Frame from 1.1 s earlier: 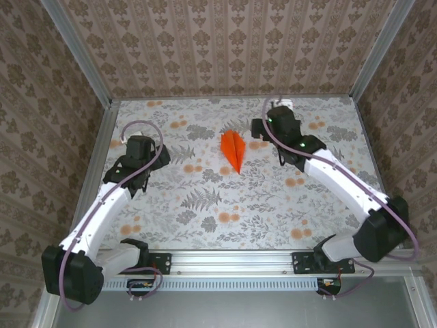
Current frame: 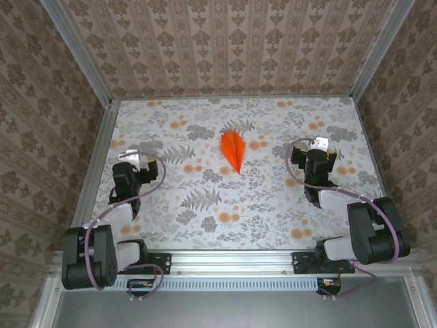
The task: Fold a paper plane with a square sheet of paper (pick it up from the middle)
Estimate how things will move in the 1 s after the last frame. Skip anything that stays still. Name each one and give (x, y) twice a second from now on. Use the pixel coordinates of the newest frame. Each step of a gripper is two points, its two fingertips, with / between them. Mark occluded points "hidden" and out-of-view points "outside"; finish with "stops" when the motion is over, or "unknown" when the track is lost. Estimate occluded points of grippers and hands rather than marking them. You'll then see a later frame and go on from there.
robot's left gripper: (125, 163)/(149, 161) (130, 161)/(153, 160) (133, 155)/(157, 155)

